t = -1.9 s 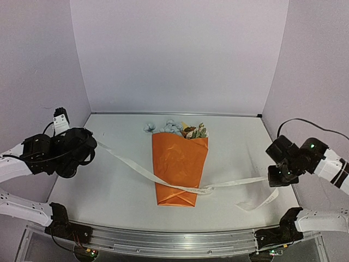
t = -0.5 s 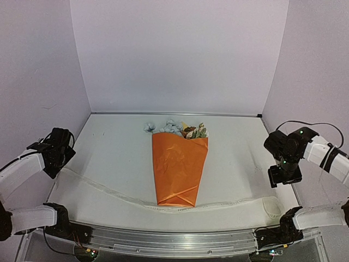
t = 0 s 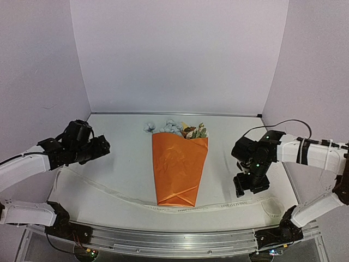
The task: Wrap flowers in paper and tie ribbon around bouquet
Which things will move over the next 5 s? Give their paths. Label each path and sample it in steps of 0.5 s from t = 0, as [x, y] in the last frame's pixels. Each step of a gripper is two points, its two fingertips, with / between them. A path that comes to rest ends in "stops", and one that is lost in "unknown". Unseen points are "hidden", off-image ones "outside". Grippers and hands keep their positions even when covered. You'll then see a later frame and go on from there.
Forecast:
left gripper: [109, 145]/[109, 152] [137, 180]/[135, 185] [154, 203]/[150, 208] [154, 205]/[150, 211] [155, 204]/[150, 211] [154, 205]/[149, 214] [153, 207]/[148, 216] [152, 205]/[148, 213] [151, 199]/[149, 205] [152, 196]/[150, 201] [153, 193]/[152, 198]
right gripper: [239, 196]/[255, 193] [215, 203]/[227, 201] [199, 207]/[208, 207] [198, 207]/[205, 209] [200, 208]/[206, 210] [205, 209]/[210, 211] [209, 210]/[213, 212] [209, 210]/[213, 212] [210, 208]/[212, 210] [211, 205]/[214, 207] [213, 202]/[216, 203]

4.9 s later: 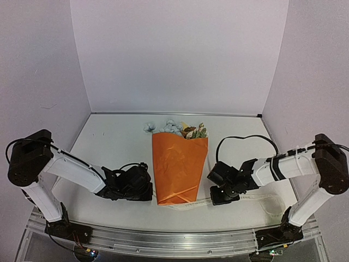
left gripper: [152, 193]/[151, 198] [158, 193]/[157, 198] [154, 189]/[153, 193] [150, 184]/[148, 188] [145, 182]/[143, 186] [139, 183]/[138, 186] [138, 186]/[136, 190] [141, 185]/[139, 189] [145, 182]/[144, 187] [148, 181]/[146, 185] [145, 185]/[143, 188]
right gripper: [212, 202]/[215, 204] [218, 198]/[220, 199] [220, 200]/[222, 202] [222, 203]/[224, 205] [221, 204]/[224, 207] [217, 203]/[222, 207] [199, 193]/[207, 195] [195, 183]/[205, 186] [196, 183]/[205, 187] [196, 187]/[202, 191] [191, 192]/[199, 197]

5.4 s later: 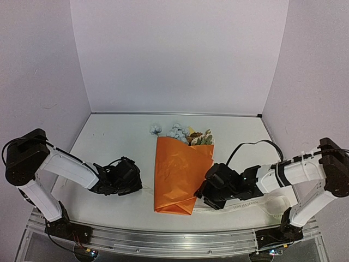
white printed ribbon: [187, 206] [187, 206] [187, 206] [187, 206] [188, 206] [190, 206] [190, 207] [191, 207] [192, 204] [191, 184] [190, 174]
left gripper: [142, 186]/[140, 188] [140, 186]/[138, 189] [139, 186]/[137, 189] [139, 186]/[137, 189] [136, 182]/[134, 185] [131, 177]/[129, 179] [122, 169]/[120, 171] [121, 165]/[119, 168] [117, 165]/[116, 168] [107, 159]/[105, 161] [105, 148]/[103, 151]
right gripper: [195, 195]/[205, 201] [245, 200]/[249, 203] [260, 202]/[263, 204] [262, 199]/[265, 201] [259, 190]/[262, 192] [255, 179]/[257, 182] [251, 177]/[253, 179] [248, 174]/[251, 176] [250, 169]/[253, 171] [250, 163]/[252, 165] [248, 159]/[250, 160]

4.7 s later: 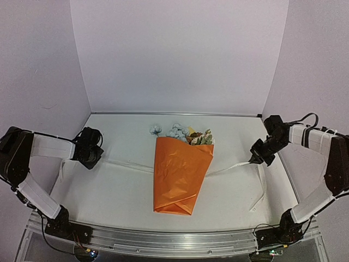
white printed ribbon: [191, 175] [190, 174] [192, 174] [191, 174] [190, 176] [188, 177] [188, 177] [188, 178] [192, 181] [197, 185] [202, 188]
left gripper: [102, 156]/[100, 158] [115, 142]/[113, 144] [162, 141]/[160, 144] [207, 163]/[205, 166] [181, 152]/[179, 155] [156, 144]/[154, 147] [150, 148]/[148, 151] [149, 147]/[147, 150] [154, 151]/[152, 154] [159, 155]/[156, 158] [163, 160]/[161, 163]
right gripper: [249, 161]/[251, 163] [247, 159]/[249, 160] [244, 158]/[246, 160] [233, 158]/[238, 159] [214, 156]/[224, 155] [195, 156]/[209, 153] [184, 167]/[198, 162] [184, 175]/[197, 169] [200, 176]/[211, 172] [216, 177]/[225, 175] [232, 179]/[239, 178]

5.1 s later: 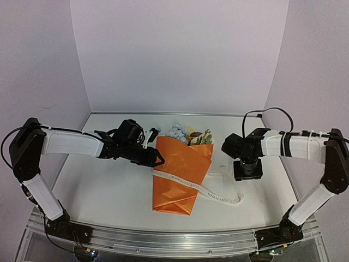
white printed ribbon: [203, 189] [203, 189] [202, 189] [200, 187] [197, 185] [196, 181] [193, 183] [196, 187] stops
left gripper: [165, 161]/[162, 164] [163, 164]/[160, 167] [162, 168]/[159, 171] [161, 172]/[158, 176] [160, 177]/[158, 180] [162, 181]/[158, 185] [162, 174]/[159, 179] [163, 171]/[161, 174] [164, 170]/[162, 173] stops
right gripper: [237, 179]/[243, 179] [235, 168]/[244, 170] [229, 156]/[239, 161] [211, 143]/[217, 146] [193, 131]/[195, 133] [177, 133]/[179, 135] [169, 149]/[172, 151] [183, 173]/[193, 175] [188, 177]/[199, 179] [189, 176]/[196, 178] [185, 177]/[190, 179]

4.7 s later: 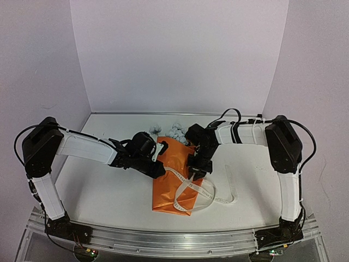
left gripper: [166, 171]/[164, 174] [166, 171]/[164, 174] [166, 170]/[164, 173] [166, 170]/[164, 173] [165, 170]/[162, 174] [164, 170]/[161, 173] [160, 168]/[158, 170] [158, 167]/[156, 170] [156, 167]/[154, 170] [167, 163]/[164, 166] [179, 165]/[173, 171]
right gripper: [189, 177]/[194, 180] [183, 177]/[187, 179] [176, 177]/[180, 179] [170, 177]/[172, 179] [168, 186]/[171, 187] [165, 187]/[167, 189] [162, 190]/[164, 192] [163, 185]/[165, 187] [164, 179]/[166, 180] [174, 180]/[183, 183] [198, 178]/[212, 182]

